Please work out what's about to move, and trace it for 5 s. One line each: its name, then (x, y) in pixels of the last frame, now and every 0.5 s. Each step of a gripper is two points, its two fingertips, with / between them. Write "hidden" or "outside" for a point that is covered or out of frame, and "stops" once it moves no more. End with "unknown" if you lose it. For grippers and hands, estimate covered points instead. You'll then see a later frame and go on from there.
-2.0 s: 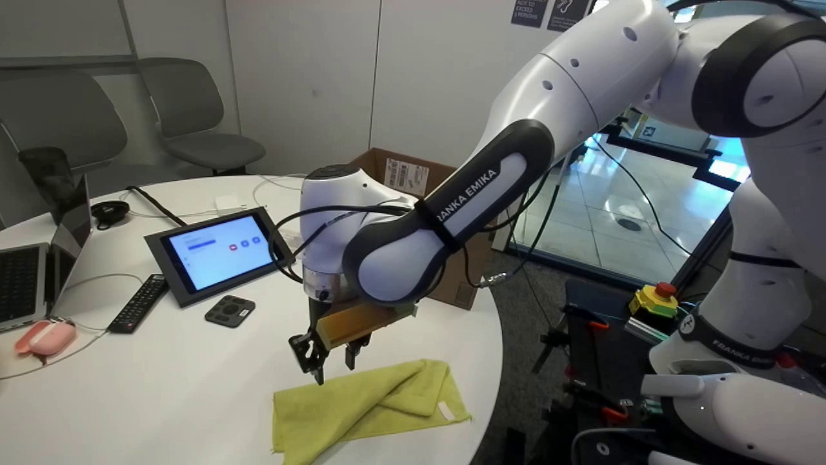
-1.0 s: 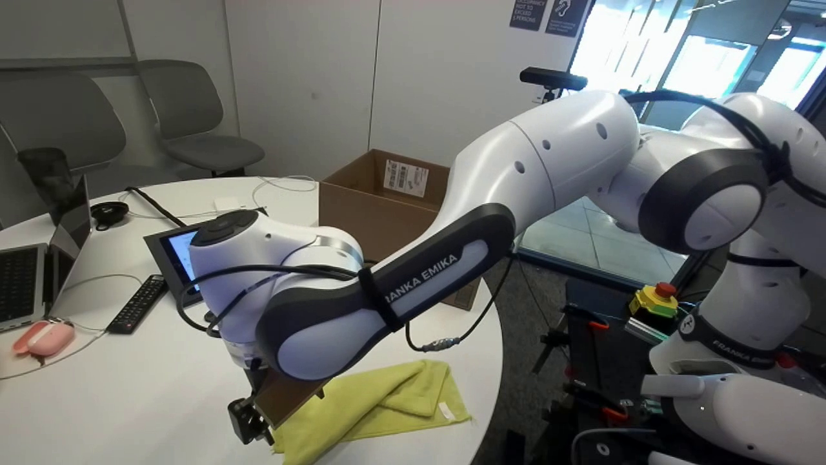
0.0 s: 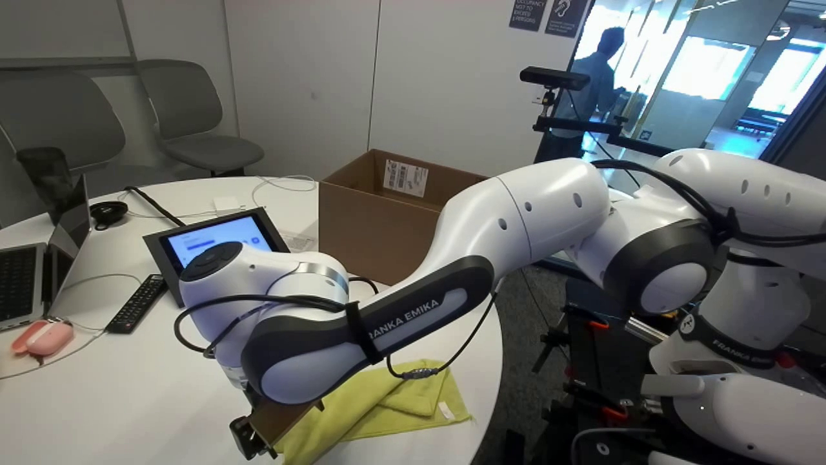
yellow-green cloth: (365, 409) (365, 409) (365, 409) (365, 409) (365, 409) (365, 411) (364, 411) (364, 403) (370, 399) (380, 399) (391, 401)
gripper: (318, 406)/(276, 449) (320, 416)/(278, 460) (324, 422)/outside (320, 427)/outside (317, 429)/outside (312, 435)/(287, 459) (305, 438)/(302, 441) (301, 408)/(298, 411) (312, 389)/(309, 391) (331, 387)/(328, 389) (351, 403)/(348, 405)

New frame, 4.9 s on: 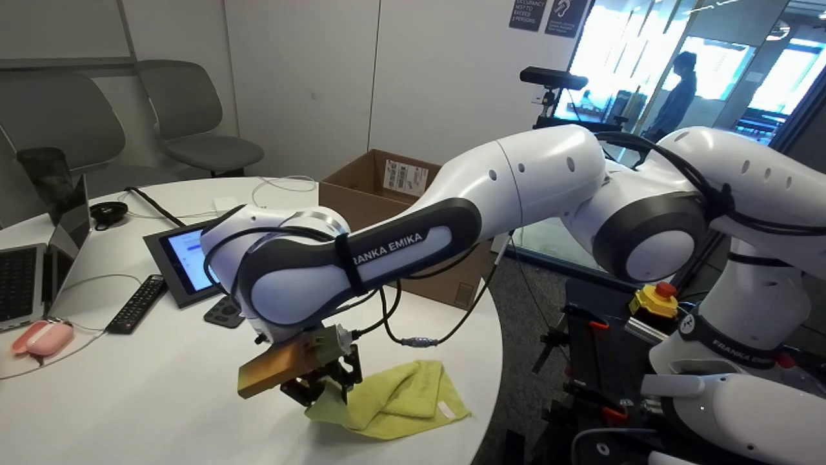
yellow-green cloth: (388, 400) (406, 396) (429, 370) (446, 358) (463, 354) (467, 366) (468, 364) (458, 362) (444, 355) stops
gripper: (346, 400)/(343, 401) (382, 401)/(379, 402) (413, 361)/(410, 362) (435, 330)/(433, 330) (468, 331)/(465, 332) (465, 374)/(462, 374) (474, 371)/(465, 372) (482, 365)/(451, 371) (454, 344)/(416, 347) (433, 314)/(393, 314) (457, 327)/(417, 329)

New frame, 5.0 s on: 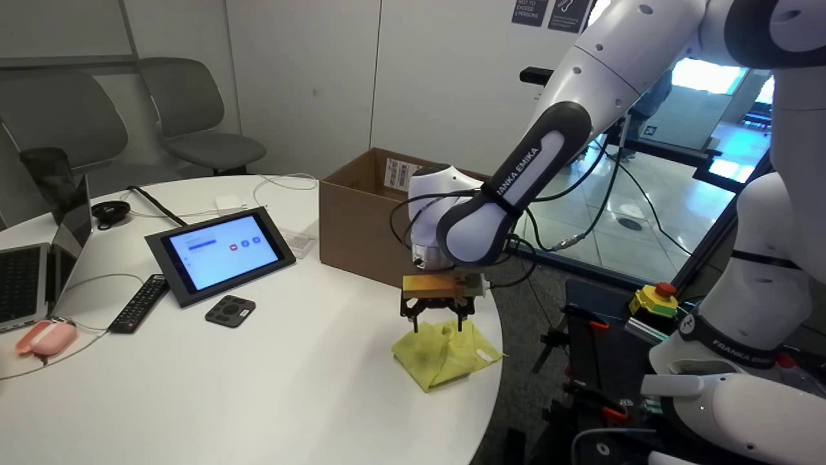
yellow-green cloth: (444, 354) (444, 354) (444, 354) (444, 354) (444, 354) (445, 354) (445, 354) (447, 356) (449, 345) (441, 303) (424, 232)
gripper: (457, 327)/(417, 329) (484, 345)/(445, 344) (489, 354)/(451, 350) (477, 343)/(440, 337) (448, 328)/(410, 325) (428, 340)/(391, 346) (433, 350)/(398, 359) (427, 358)/(404, 365) (421, 356)/(415, 359) (422, 299)/(418, 301) (413, 218)/(408, 219)

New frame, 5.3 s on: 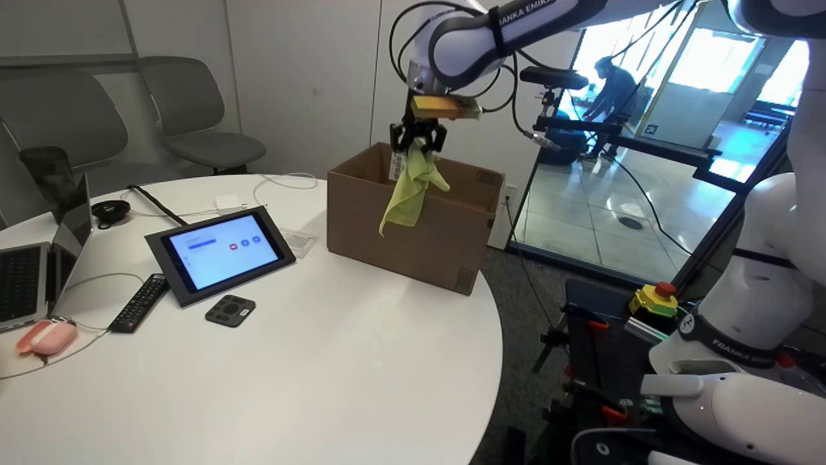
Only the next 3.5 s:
yellow-green cloth: (413, 185) (427, 125) (438, 119) hidden hidden hidden hidden hidden
gripper: (415, 163)/(410, 164) (427, 101)/(422, 101) (436, 111)/(431, 111) (447, 128)/(425, 131) (453, 117)/(423, 122) (449, 94)/(419, 103) (451, 59)/(423, 68) (464, 38)/(442, 43)

